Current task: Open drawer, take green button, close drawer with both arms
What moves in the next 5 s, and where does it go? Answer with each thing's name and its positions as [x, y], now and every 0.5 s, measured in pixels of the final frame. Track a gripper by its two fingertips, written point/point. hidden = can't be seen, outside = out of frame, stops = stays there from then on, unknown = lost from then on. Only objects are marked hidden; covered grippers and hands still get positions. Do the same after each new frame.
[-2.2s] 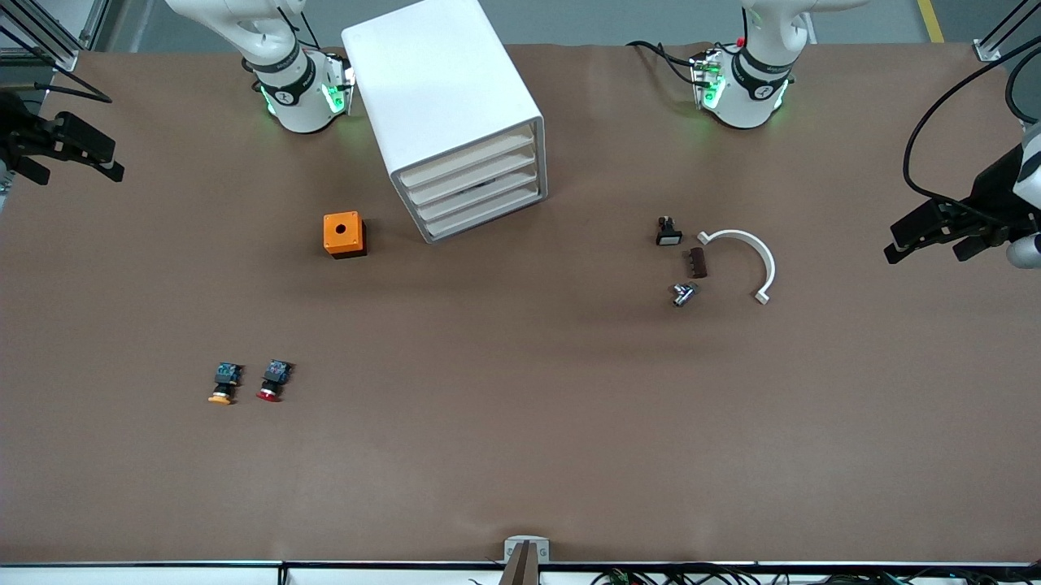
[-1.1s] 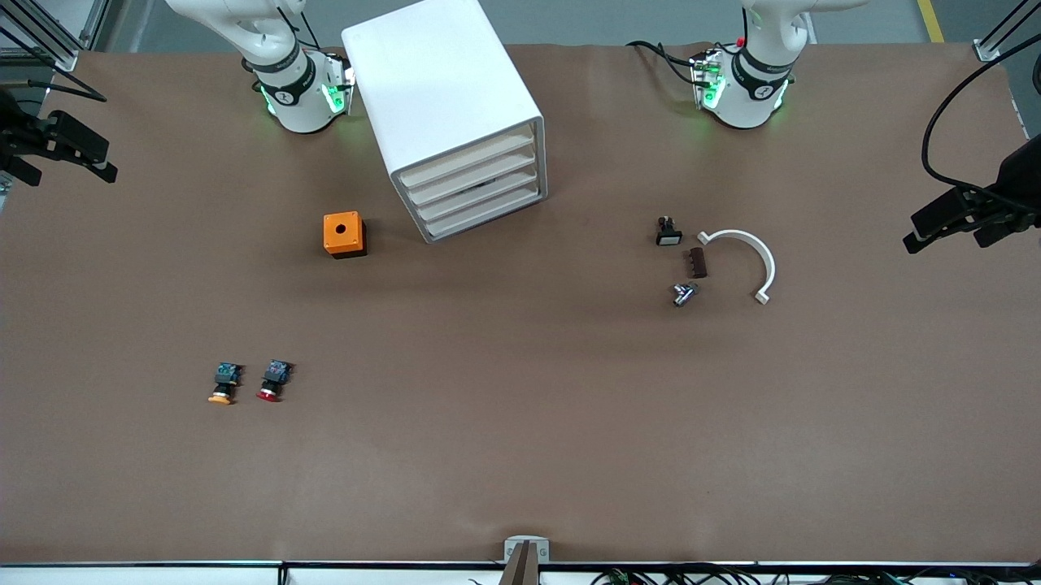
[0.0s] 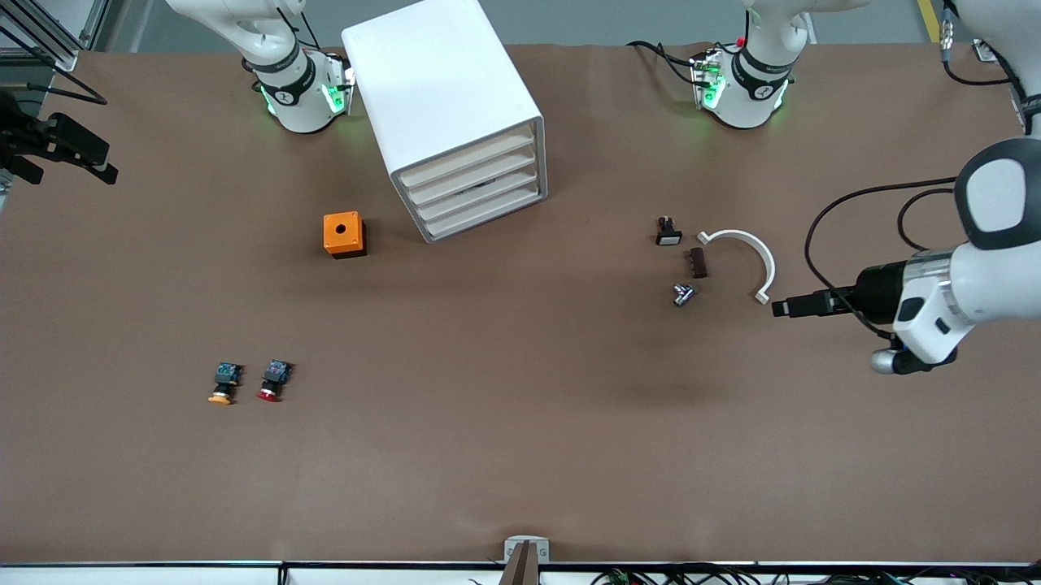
robot's left gripper: [774, 310]/[814, 303] [703, 313]/[743, 293] [639, 305]/[671, 269] [589, 277]/[604, 232] [553, 258]/[559, 218] [531, 227]/[534, 199] [521, 207]/[522, 187] [514, 196]/[514, 177] [504, 177]/[503, 165] [506, 172]/[505, 169] [514, 190]/[513, 187]
robot's right gripper: [43, 178]/[113, 178] [41, 179]/[111, 177] [41, 179]/[111, 177] [40, 179]/[111, 177] [44, 187]/[114, 185] [87, 253]/[147, 254] [166, 235]/[218, 253] [286, 220]/[328, 254] [349, 237]/[380, 276] [429, 239]/[452, 279] [458, 234]/[481, 274]

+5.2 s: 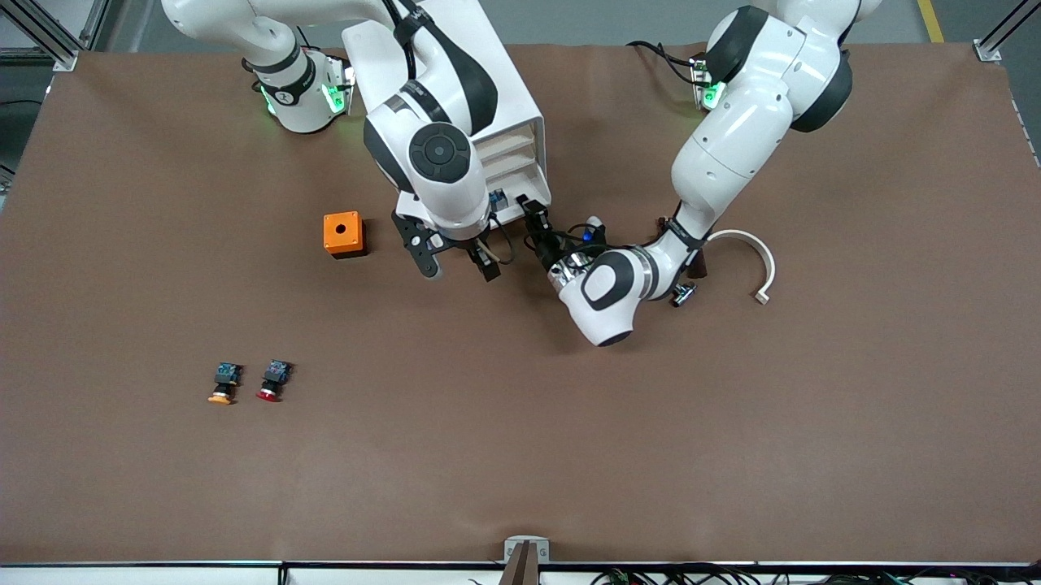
white drawer: [468, 184] [480, 204] [486, 216] stops
green button: [496, 205] [494, 225] hidden hidden hidden hidden hidden hidden [377, 343] [327, 371] [309, 383]
robot's left gripper: [519, 200]/[519, 197] [535, 228]/[535, 224] [540, 243]/[541, 229] [545, 272]/[559, 239] [559, 294]/[581, 257] [570, 317]/[596, 281] [570, 343]/[600, 309] [565, 368]/[599, 338] [548, 362]/[583, 334] [531, 340]/[566, 314] [502, 293]/[539, 270]
robot's right gripper: [463, 231]/[487, 270] [482, 223]/[507, 260] [504, 225]/[530, 259] [505, 222]/[530, 255] [503, 220]/[528, 253] [498, 220]/[520, 251] [502, 221]/[518, 243] [499, 230]/[512, 245] [412, 292]/[432, 300] [312, 365]/[333, 366] [299, 378]/[318, 377]

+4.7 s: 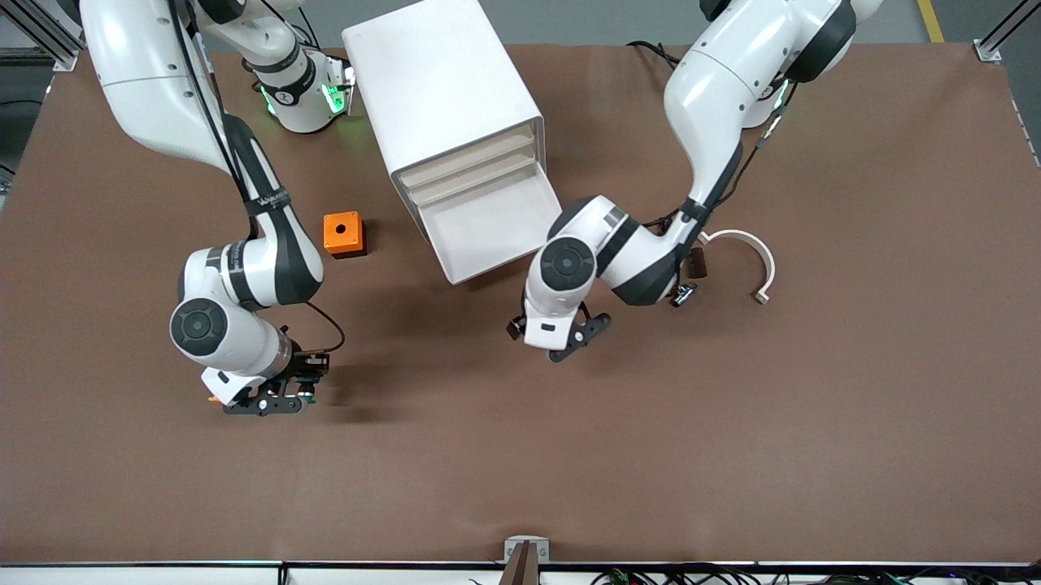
white drawer: [486, 216] [484, 212] [483, 208] [482, 205] [476, 195] [469, 184] [462, 172] stops
robot's left gripper: [522, 329]/[558, 304] [496, 278]/[533, 257] [487, 260]/[524, 239] [487, 259]/[524, 239] [481, 249]/[518, 230] [469, 226]/[504, 205] [459, 213]/[493, 191] [457, 214]/[491, 192] [464, 254]/[497, 227] [517, 316]/[548, 281] [643, 341]/[680, 309]
robot's right gripper: [298, 373]/[318, 372] [299, 377]/[319, 376] [305, 374]/[324, 373] [275, 376]/[317, 376] [185, 341]/[241, 338] [108, 257]/[173, 257] [78, 235]/[142, 239] [32, 219]/[104, 225] [54, 214]/[122, 219] [37, 182]/[107, 186] [33, 175]/[100, 179]

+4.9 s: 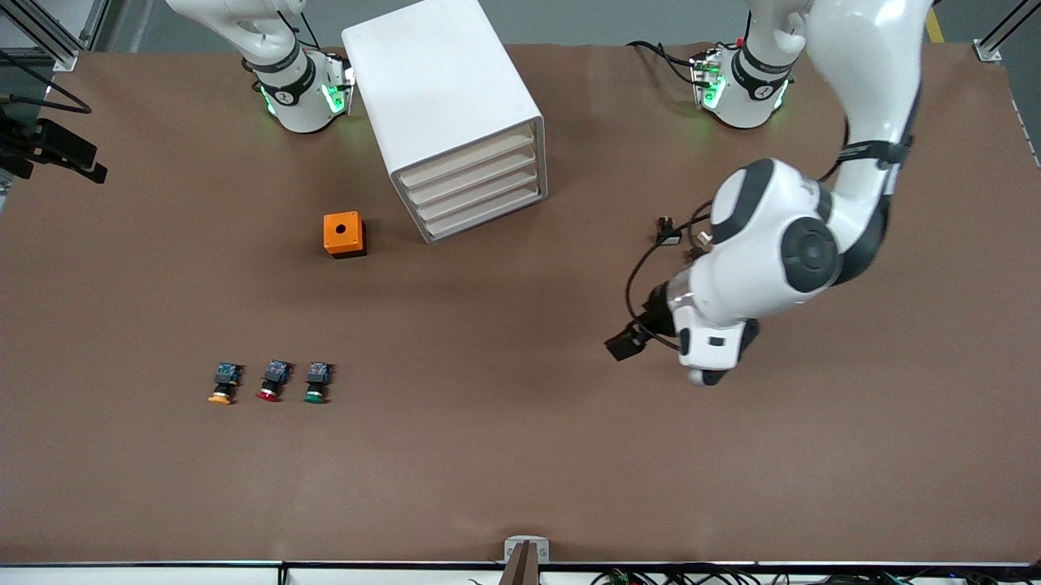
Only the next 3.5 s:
robot's left gripper: [614, 345]/[649, 311] [702, 322]/[749, 299] [763, 305]/[814, 291] [839, 261]/[894, 256] [864, 230]/[921, 228] [882, 218]/[942, 218] [896, 243]/[963, 242] [894, 247]/[961, 247]

